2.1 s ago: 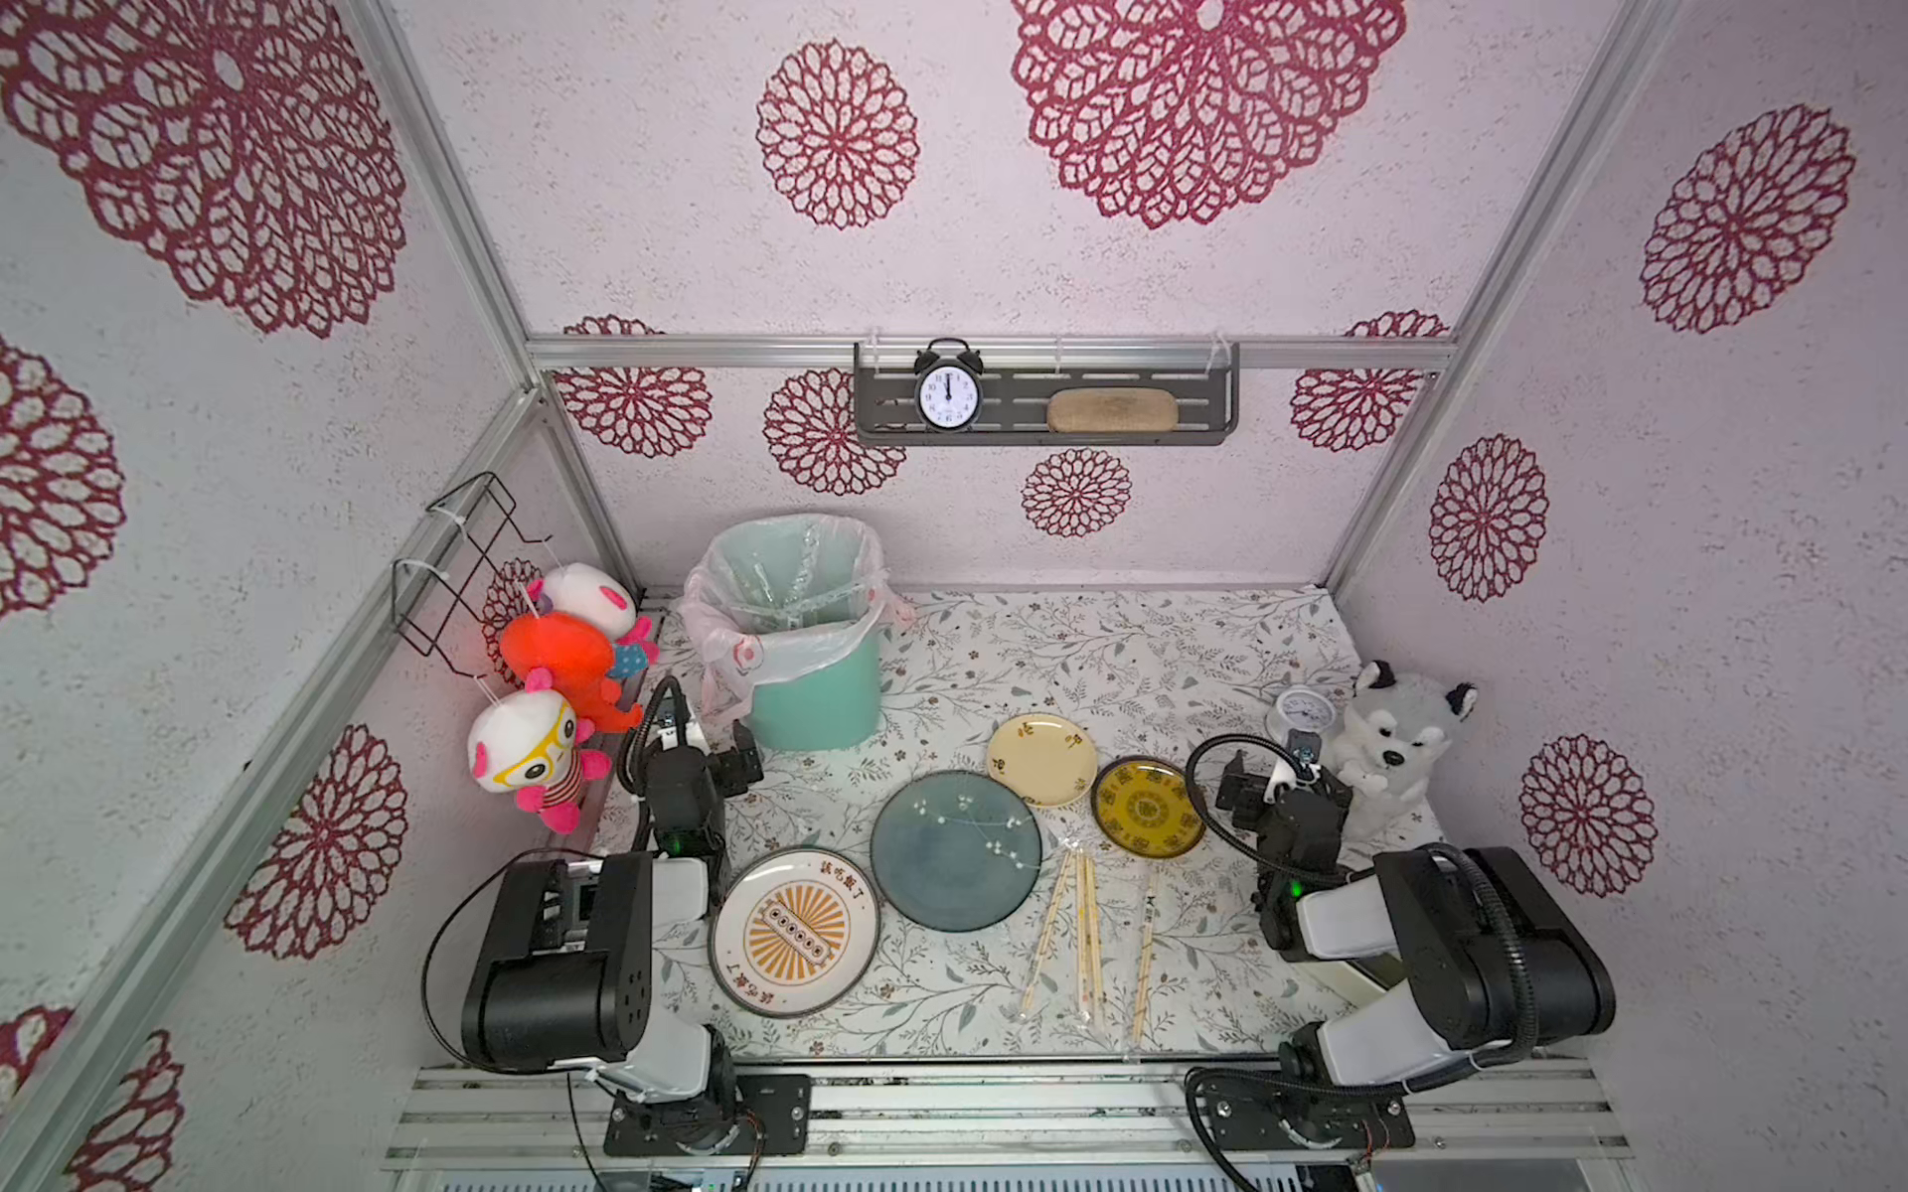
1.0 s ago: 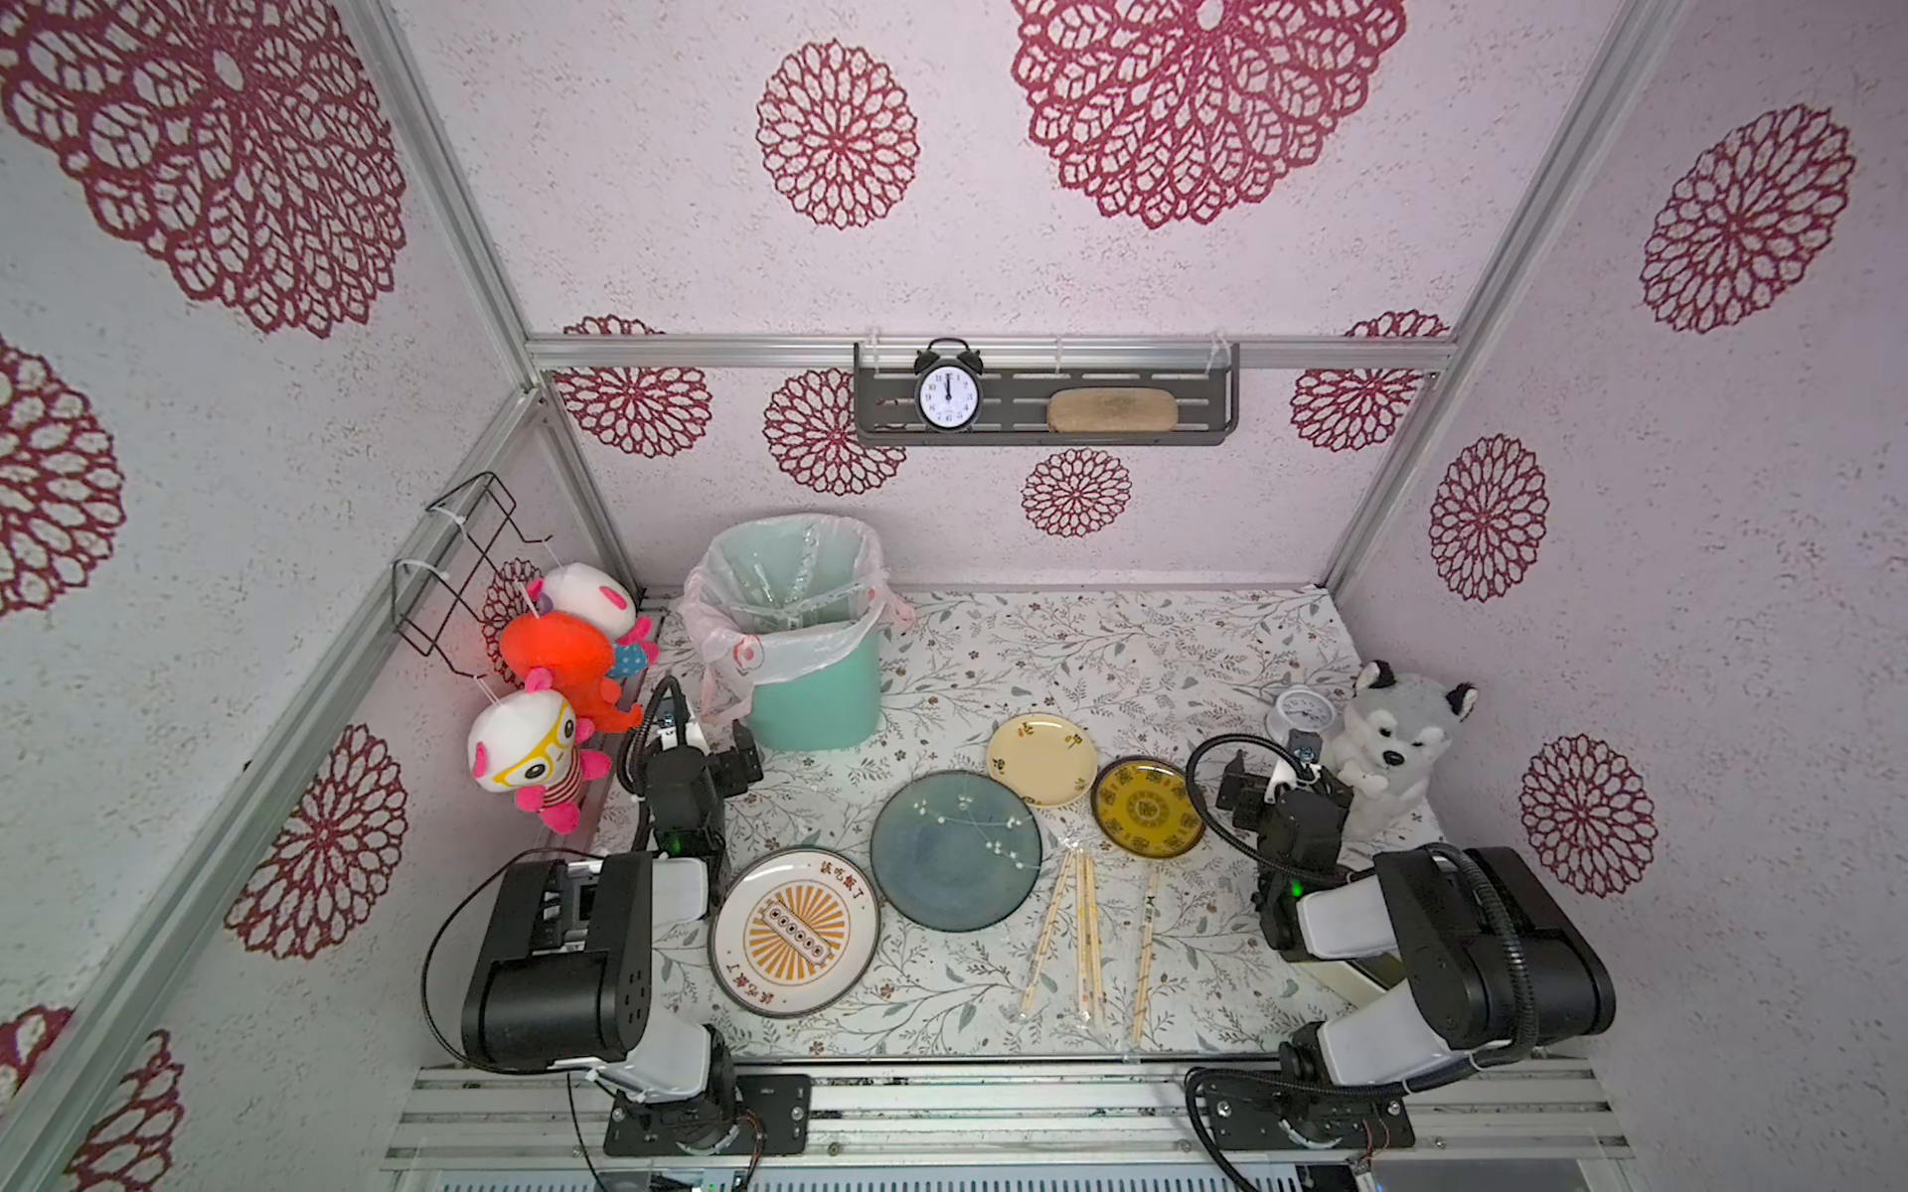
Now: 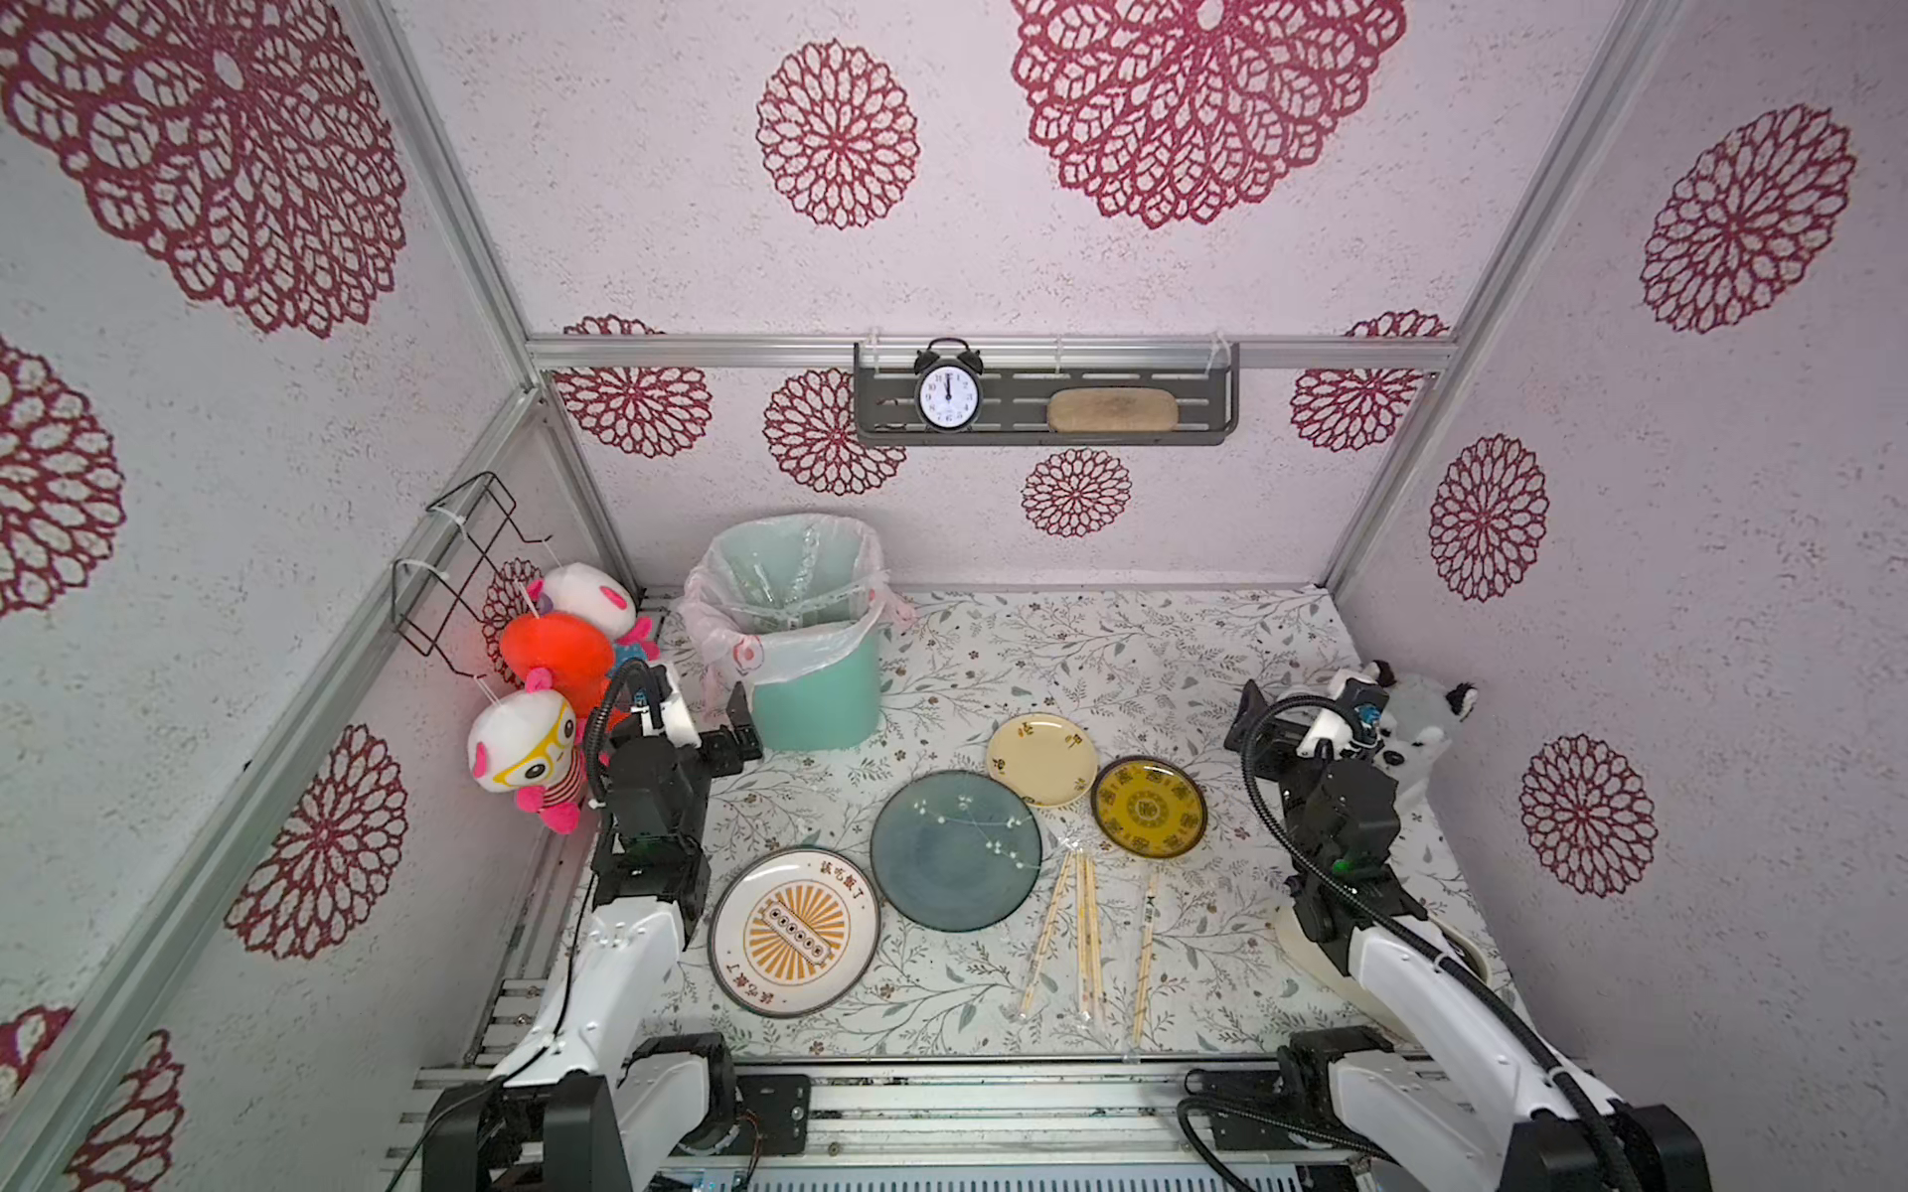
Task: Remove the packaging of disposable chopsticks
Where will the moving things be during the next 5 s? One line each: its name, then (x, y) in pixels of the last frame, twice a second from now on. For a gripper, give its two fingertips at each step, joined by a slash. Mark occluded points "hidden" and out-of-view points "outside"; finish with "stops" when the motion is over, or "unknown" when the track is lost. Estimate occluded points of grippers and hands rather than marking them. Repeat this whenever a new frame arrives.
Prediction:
wooden disposable chopsticks: (1142, 974) (1142, 974) (1142, 974) (1142, 974) (1142, 974) (1137, 970) (1124, 957) (1124, 957) (1128, 957) (1132, 952) (1112, 892)
clear plastic chopstick wrapper: (1142, 966) (1142, 966) (1142, 966) (1142, 966) (1142, 966) (1137, 962) (1124, 951) (1124, 951) (1128, 951) (1132, 946) (1112, 889)
robot's left gripper: (659, 701)/(740, 687) (713, 733)/(772, 710) (870, 748)/(927, 757) (935, 806)/(992, 828) (943, 805)/(1002, 825) (953, 804)/(1012, 824) (948, 799)/(1008, 819) (949, 802)/(1009, 821) (948, 801)/(1008, 821) (944, 801)/(1006, 821) (943, 771)/(1000, 796)
robot's right gripper: (1250, 685)/(1328, 705) (1187, 739)/(1243, 751) (1096, 816)/(1158, 821) (1116, 882)/(1180, 893) (1137, 913)/(1175, 920) (1130, 907)/(1147, 910) (1100, 880)/(1116, 881) (1109, 904)/(1128, 904) (1118, 920)/(1130, 920) (1120, 917)/(1123, 917) (1109, 859)/(1111, 858)

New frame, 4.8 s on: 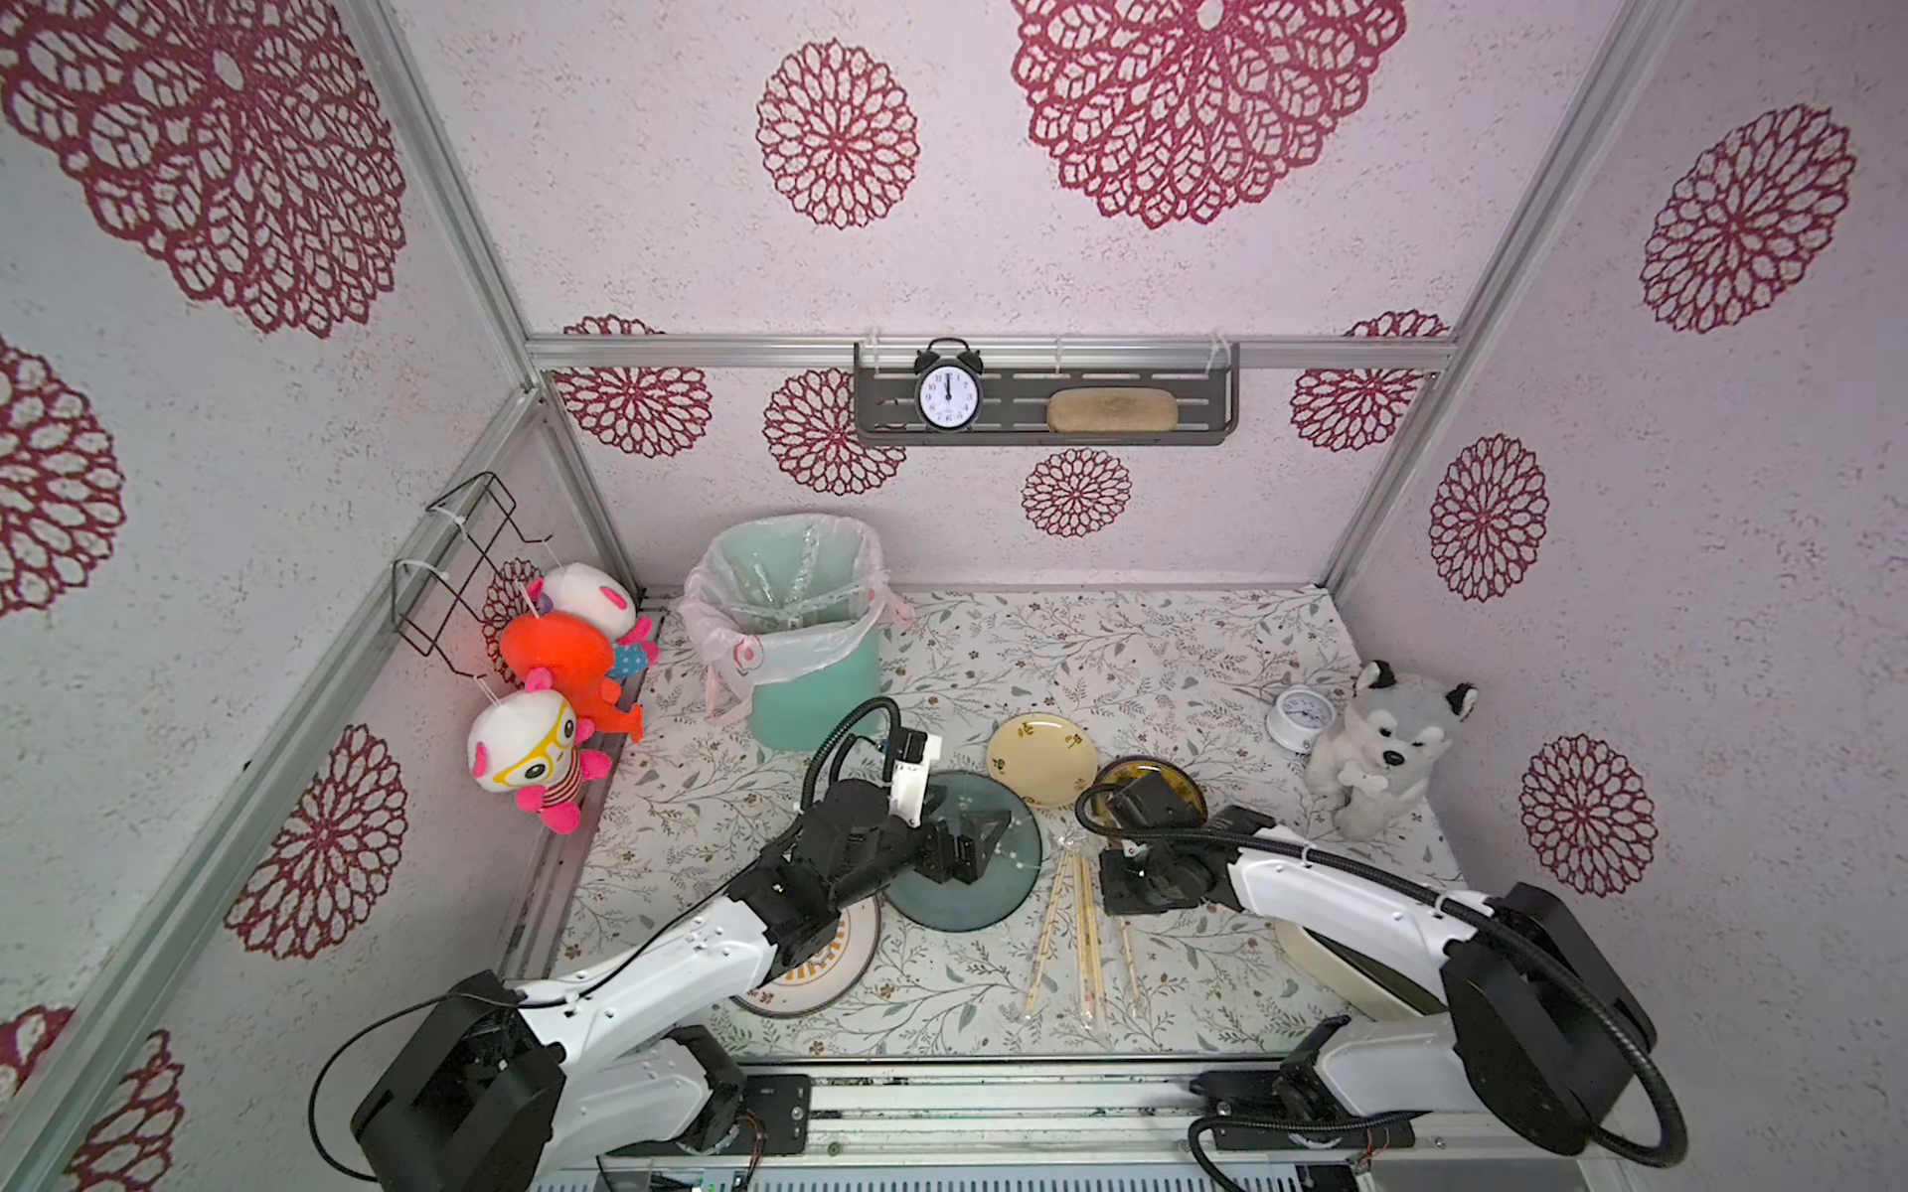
wooden disposable chopsticks: (1130, 945) (1085, 814) (1038, 811) (1018, 808) (1011, 796) (1004, 779) (1011, 766) (1011, 779) (1012, 787) (1006, 799) (1000, 806)
clear plastic chopstick wrapper: (1130, 939) (1085, 814) (1038, 811) (1018, 808) (1011, 796) (1004, 780) (1011, 772) (1011, 785) (1012, 793) (1006, 803) (1000, 809)
robot's left gripper: (947, 792)/(1008, 815) (957, 754)/(1003, 791) (995, 728)/(1027, 766) (1033, 752)/(1035, 755) (1024, 730)/(1026, 733) (1009, 720)/(1011, 723) (1018, 733)/(1021, 737) (1022, 755)/(1024, 758) (1025, 775)/(1027, 777) (1014, 786)/(1016, 790) (1017, 797)/(1019, 800)
robot's right gripper: (1113, 891)/(1115, 891) (1088, 828)/(1090, 828) (1025, 803)/(1026, 801) (1016, 801)/(1016, 799) (1007, 822)/(1014, 805) (1003, 856)/(1003, 855) (1004, 853)/(1004, 852) (1004, 866)/(1004, 865) (1001, 876)/(1001, 874) (1003, 857)/(1009, 834) (990, 831)/(992, 824)

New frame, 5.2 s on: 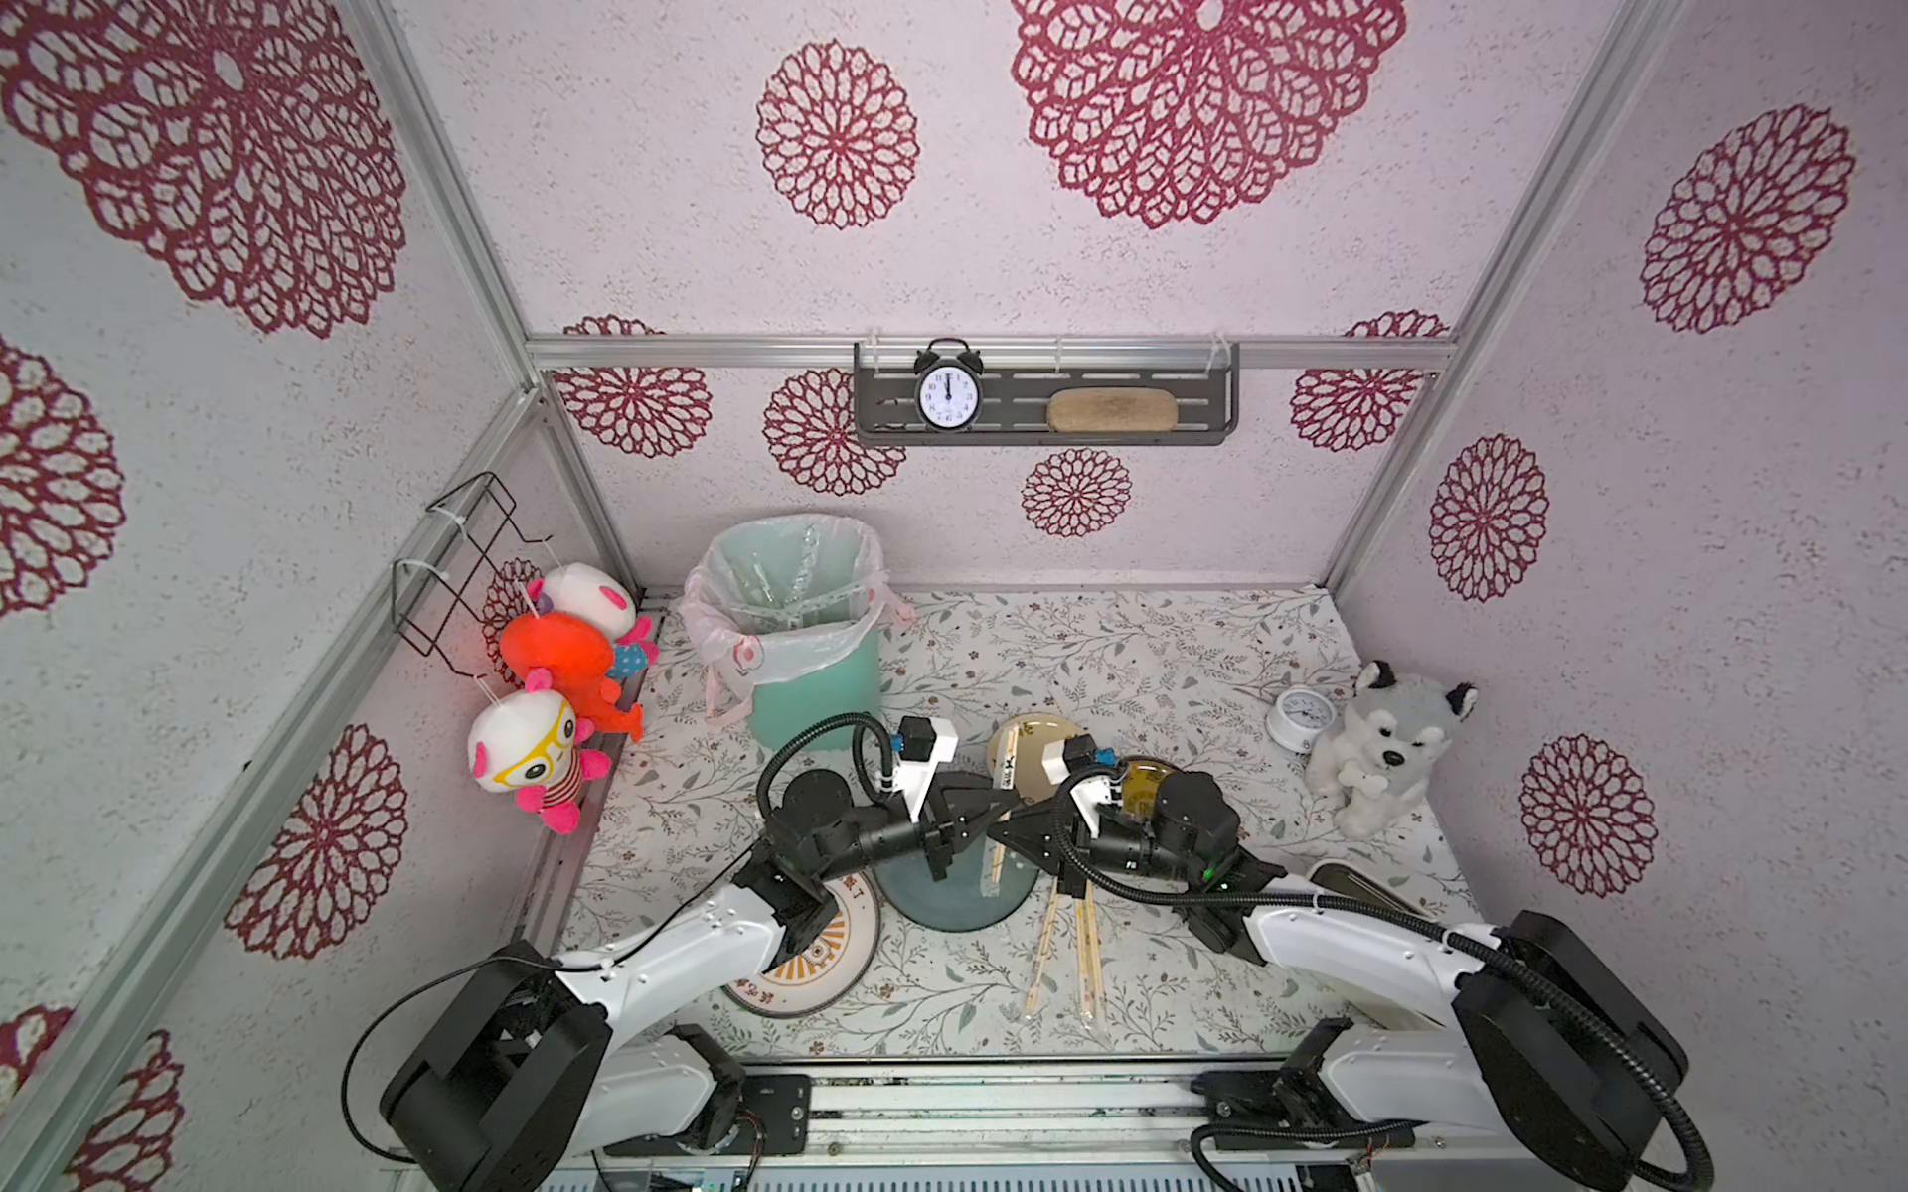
wooden disposable chopsticks: (999, 805) (1008, 825) (1011, 825) (1014, 823) (1014, 817) (1014, 805) (1015, 810) (1023, 823) (1031, 835) stops
clear plastic chopstick wrapper: (999, 808) (1008, 828) (1011, 828) (1014, 826) (1014, 820) (1014, 811) (1015, 816) (1023, 827) (1031, 839) stops
robot's left gripper: (1016, 795)/(1018, 799) (1006, 717)/(1019, 746) (1033, 759)/(1034, 762) (1028, 772)/(1031, 778) (1030, 812)/(1031, 816) (1016, 732)/(1024, 758) (1039, 749)/(1041, 756) (1052, 800)/(1053, 803) (1055, 795)/(1057, 799) (1064, 807)/(1066, 812) (1063, 810)/(1065, 815)
robot's right gripper: (988, 828)/(989, 825) (997, 853)/(997, 850) (999, 851)/(999, 848) (1003, 862)/(1004, 859) (999, 843)/(1000, 840) (999, 832)/(1000, 829) (998, 832)/(999, 829) (1015, 866)/(1016, 864) (1016, 860)/(1017, 857) stops

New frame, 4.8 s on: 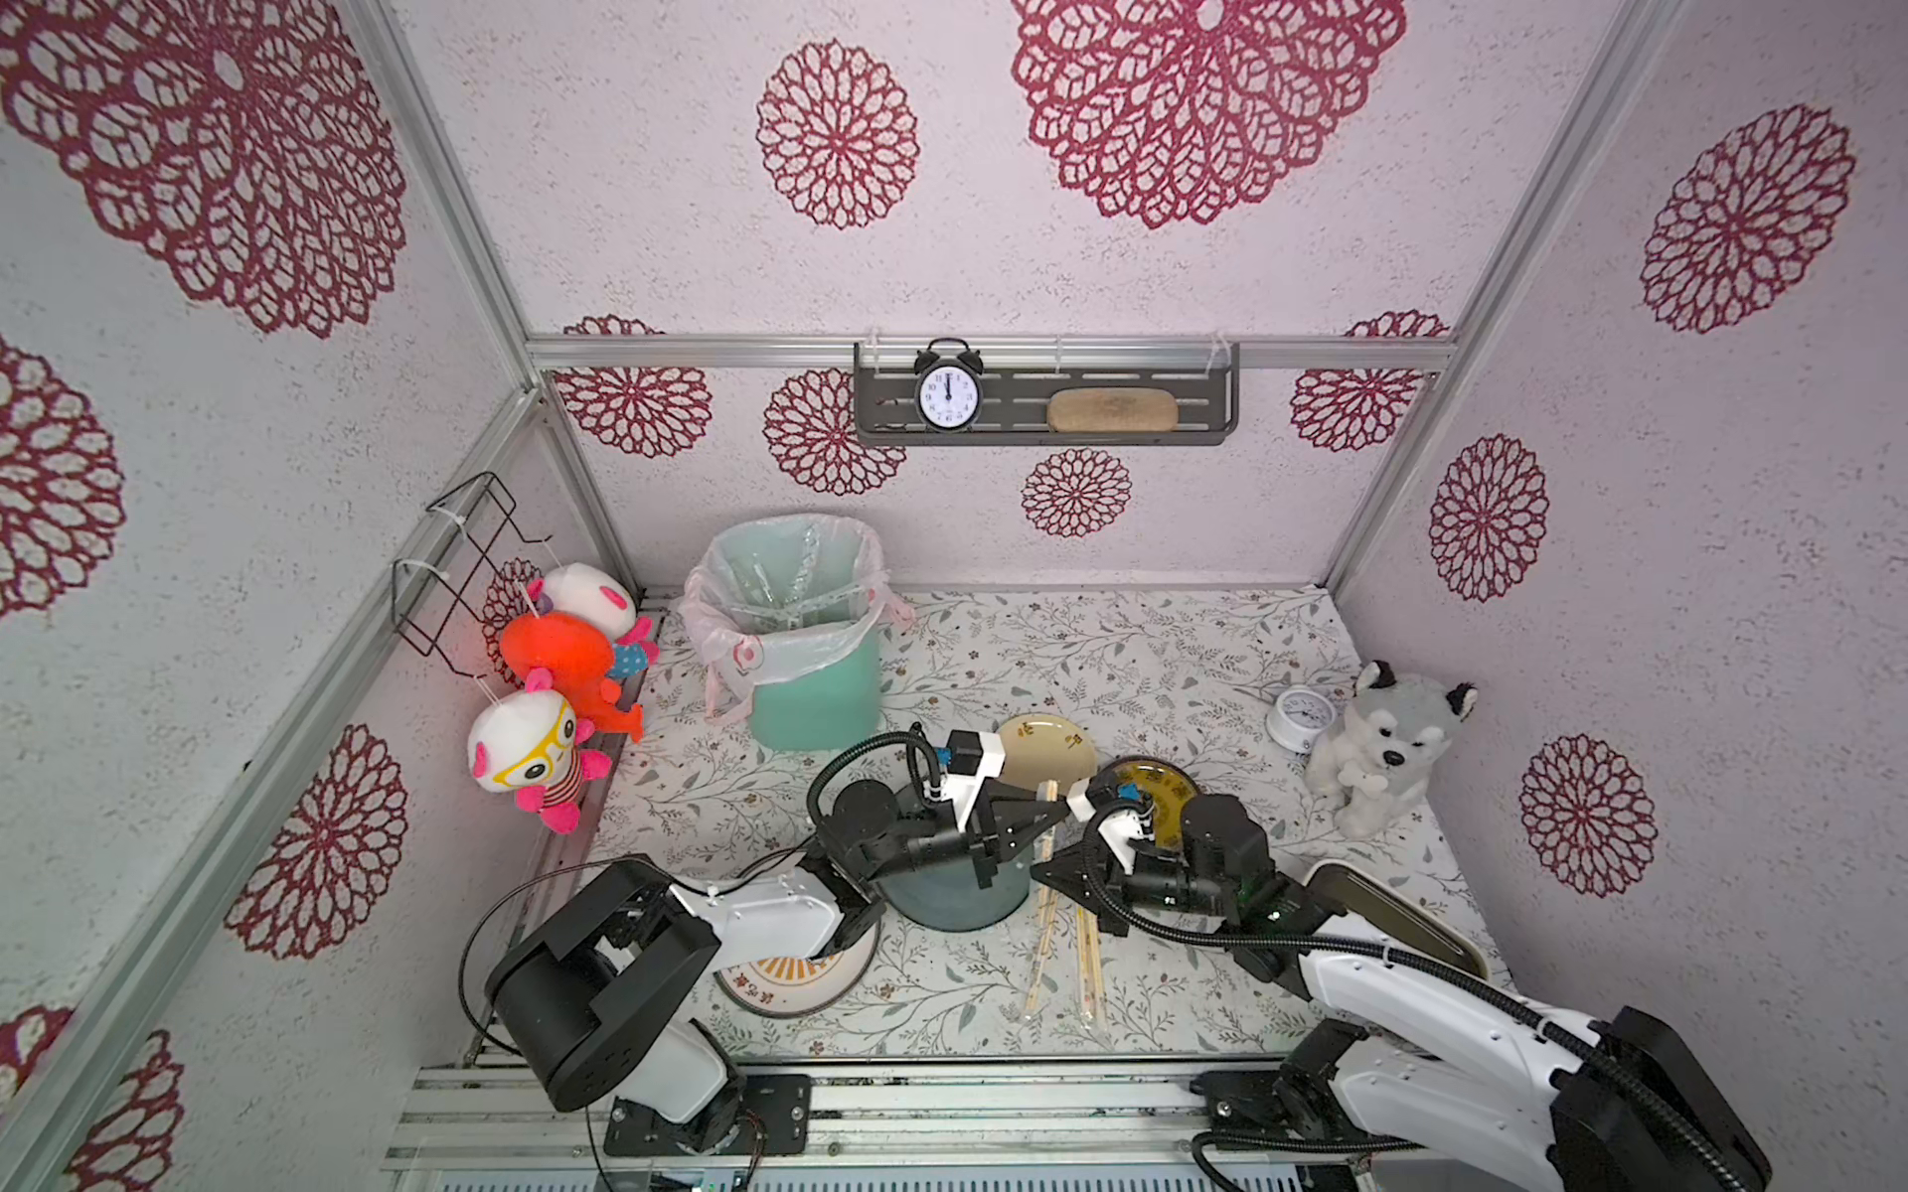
wooden disposable chopsticks: (1043, 852) (1022, 828) (1007, 822) (1002, 816) (1009, 821) (1021, 833) (1045, 851) (1041, 841) (1040, 820) (1051, 793) (1102, 764)
clear plastic chopstick wrapper: (1043, 855) (1022, 834) (1007, 828) (1000, 823) (1006, 830) (1018, 842) (1044, 863) (1041, 853) (1040, 844) (1048, 830) (1073, 803)
robot's left gripper: (1065, 815)/(1066, 820) (1045, 778)/(1047, 783) (1029, 768)/(1030, 772) (1030, 765)/(1032, 770) (1031, 760)/(1033, 765) (1044, 780)/(1046, 785) (1071, 814)/(1073, 819) (1053, 800)/(1054, 805) (1063, 797)/(1065, 805) (1057, 829)/(1059, 842) (1053, 795)/(1063, 846)
robot's right gripper: (1031, 866)/(1032, 863) (1024, 836)/(1028, 823) (1015, 856)/(1025, 822) (981, 856)/(982, 838) (983, 863)/(985, 843) (995, 874)/(995, 871) (1029, 902)/(1029, 899) (1027, 885)/(1027, 882) (1027, 877)/(1028, 874) (1029, 848)/(1029, 845) (1050, 813)/(1050, 810)

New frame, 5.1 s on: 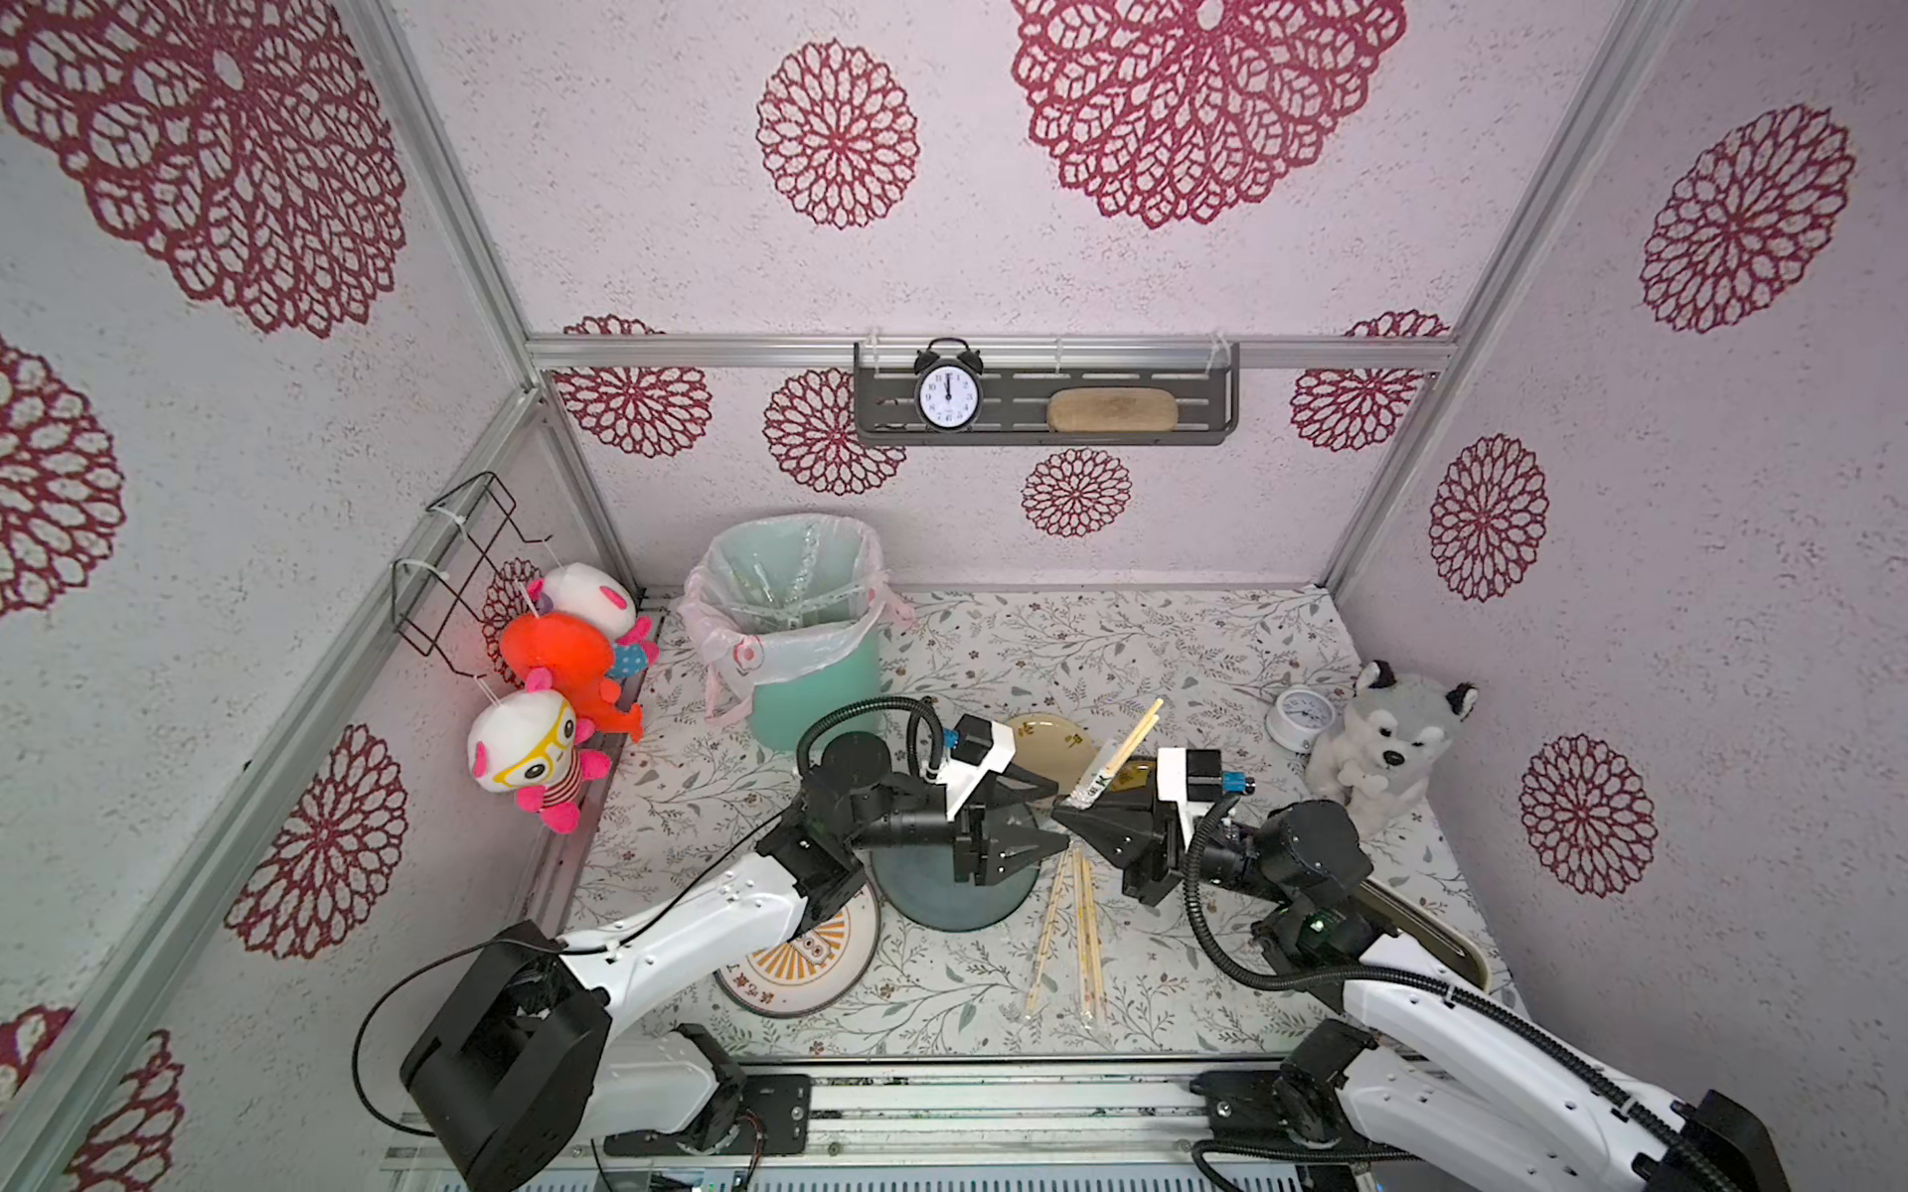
wooden disposable chopsticks: (1109, 760) (1076, 766) (1064, 778) (1062, 781) (1049, 778) (1023, 781) (1036, 821) (1040, 831) (1042, 830) (1050, 821) (1058, 814)
clear plastic chopstick wrapper: (1076, 799) (1055, 806) (1043, 824) (1041, 828) (1032, 826) (1009, 830) (1018, 862) stops
robot's left gripper: (1056, 788)/(1065, 841) (1047, 746)/(1059, 817) (1066, 714)/(1078, 778) (1078, 755)/(1080, 777) (1068, 808)/(1068, 813) (1043, 805)/(1043, 809) (1048, 852)/(1048, 857) stops
robot's right gripper: (1052, 811)/(1053, 807) (1032, 819)/(1033, 815) (1023, 832)/(1024, 829) (1026, 833)/(1026, 830) (1024, 838)/(1024, 835) (1042, 840)/(1052, 802) (1045, 809)/(1051, 788) (1037, 813)/(1039, 798) (1040, 816)/(1040, 812) (1047, 812)/(1048, 809) (1067, 803)/(1068, 800)

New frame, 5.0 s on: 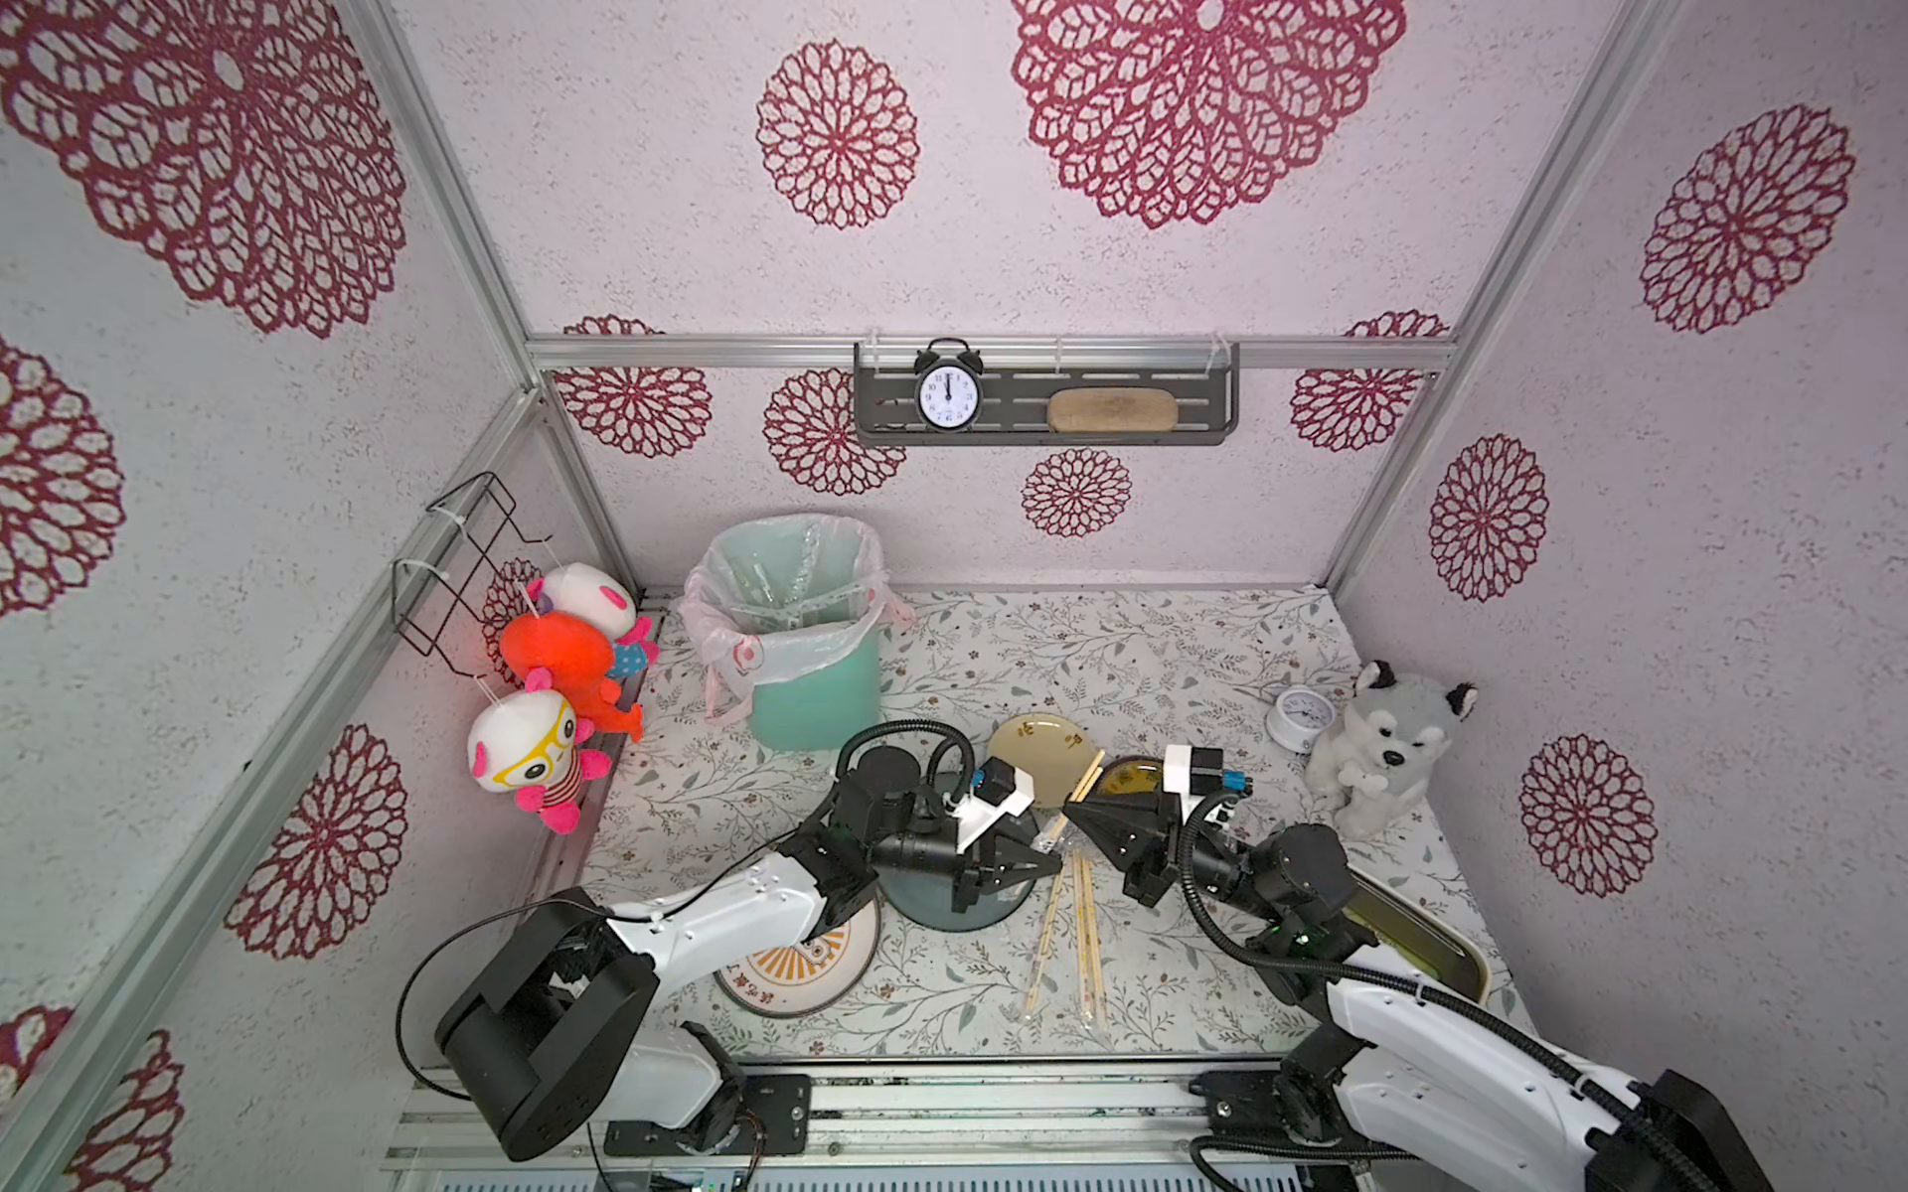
wooden disposable chopsticks: (1058, 814) (1079, 790) (1127, 754) (1175, 716) (1189, 757) (1191, 797) (1190, 823) (1185, 822) (1180, 814) (1172, 831) (1172, 831)
clear plastic chopstick wrapper: (1029, 855) (1031, 846) (1008, 834) (940, 743) (911, 679) (922, 698) (934, 720) (922, 698) (904, 666) stops
robot's left gripper: (1056, 862)/(1057, 868) (1035, 882)/(1037, 891) (1003, 871)/(1003, 872) (959, 788)/(960, 789) (933, 737)/(935, 738) (949, 761)/(950, 762) (958, 769)/(960, 770) (960, 770)/(961, 772) (918, 707)/(919, 708) (925, 738)/(926, 739) (921, 729)/(923, 730)
robot's right gripper: (1067, 803)/(1068, 800) (1090, 776)/(1091, 773) (1137, 737)/(1138, 734) (1181, 675)/(1184, 673) (1187, 709)/(1190, 708) (1182, 752)/(1185, 752) (1174, 746)/(1177, 746) (1172, 753)/(1175, 752) (1175, 689)/(1178, 689) (1157, 782)/(1160, 781) (1153, 790)/(1156, 789)

